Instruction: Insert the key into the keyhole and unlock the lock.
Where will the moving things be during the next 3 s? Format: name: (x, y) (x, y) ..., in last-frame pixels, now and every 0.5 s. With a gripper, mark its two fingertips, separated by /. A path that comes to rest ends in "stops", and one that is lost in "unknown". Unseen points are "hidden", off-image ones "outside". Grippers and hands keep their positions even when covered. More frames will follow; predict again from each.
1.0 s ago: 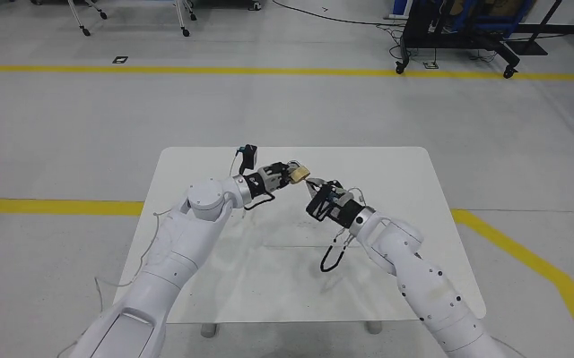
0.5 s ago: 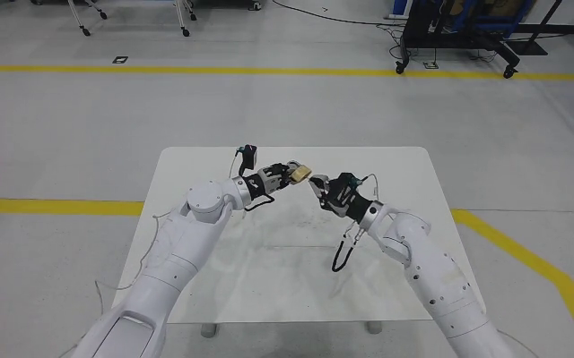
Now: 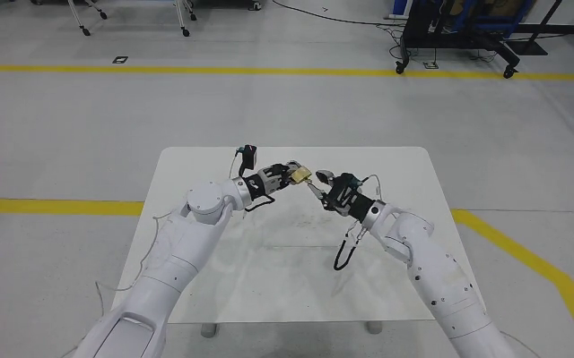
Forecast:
brass padlock: (300, 173) (300, 178) (302, 186) (304, 195) (304, 204) stops
small silver key: (308, 182) (305, 189) (307, 198) (309, 207) (310, 215) stops
robot's left gripper: (302, 167)/(302, 166) (303, 167)/(303, 167) (306, 178)/(307, 178) (307, 183)/(307, 183) (302, 187)/(303, 186) (296, 208)/(308, 200) (289, 187)/(315, 162)
robot's right gripper: (306, 186)/(316, 173) (308, 195)/(325, 166) (307, 197)/(315, 174) (334, 212)/(361, 162) stops

